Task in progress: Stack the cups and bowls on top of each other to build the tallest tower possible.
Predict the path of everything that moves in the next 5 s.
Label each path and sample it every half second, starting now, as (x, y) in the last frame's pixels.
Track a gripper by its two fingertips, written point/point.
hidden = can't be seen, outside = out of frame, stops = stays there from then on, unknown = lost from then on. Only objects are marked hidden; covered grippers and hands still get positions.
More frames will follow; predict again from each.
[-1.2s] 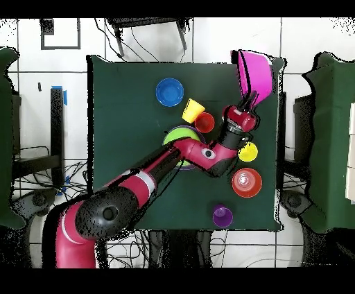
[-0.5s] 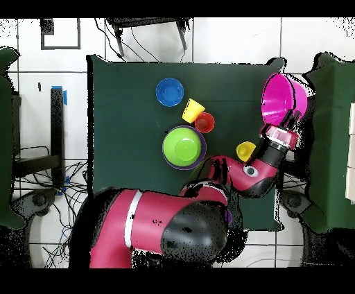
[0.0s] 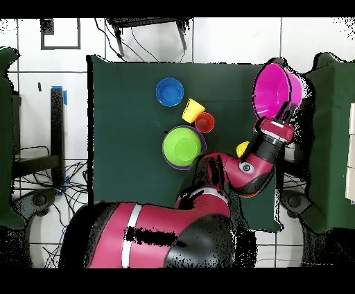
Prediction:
large pink bowl: (278, 93) (271, 85) (268, 78) (267, 67) (263, 60) (252, 64) (239, 76) (237, 80) (236, 84) (237, 93) (234, 101)
gripper: (291, 104)/(291, 104) (284, 94)/(284, 94) (282, 88)/(282, 88) (282, 76)/(282, 76) (282, 67)/(282, 67) (263, 70)/(263, 70) (252, 81)/(252, 81) (244, 80)/(244, 80) (241, 82)/(241, 82) (238, 94)/(238, 94) (228, 100)/(228, 100)

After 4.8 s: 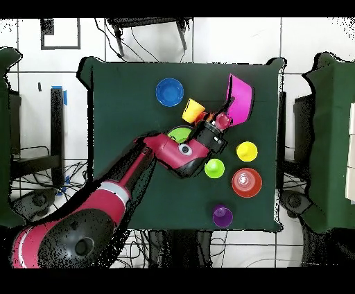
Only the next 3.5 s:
large pink bowl: (239, 100) (231, 101) (229, 100) (227, 100) (222, 100) (216, 98) (215, 98) (212, 102)
gripper: (233, 99)/(233, 99) (224, 99)/(224, 99) (223, 99)/(223, 99) (221, 98)/(221, 98) (215, 96)/(215, 96) (206, 94)/(206, 94) (204, 93)/(204, 93) (203, 96)/(206, 95)

